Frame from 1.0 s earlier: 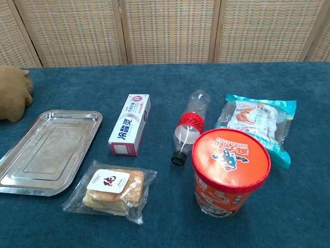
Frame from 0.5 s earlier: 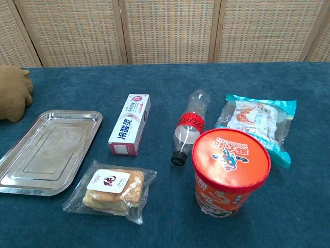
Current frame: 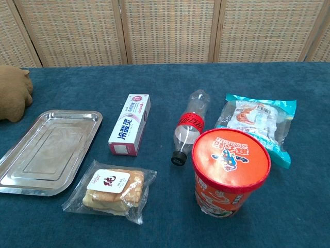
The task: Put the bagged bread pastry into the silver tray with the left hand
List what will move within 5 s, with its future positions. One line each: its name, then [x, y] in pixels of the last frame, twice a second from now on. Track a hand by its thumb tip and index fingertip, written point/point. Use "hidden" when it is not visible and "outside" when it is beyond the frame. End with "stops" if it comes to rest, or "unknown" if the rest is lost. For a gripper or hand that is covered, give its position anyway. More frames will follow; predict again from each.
bagged bread pastry: [111, 192] [111, 192] [111, 192] [111, 192] [111, 192] [112, 191] [111, 186] [97, 163] [50, 135] [12, 120] [14, 139]
left robot hand: outside [0, 165]/[19, 105] [22, 194]/[67, 134] [49, 209]/[96, 148] [61, 215]/[108, 151] [79, 213]/[118, 160] [88, 190]/[111, 163] [71, 168]/[98, 137] [26, 144]/[49, 112] outside [0, 139]/[6, 99]

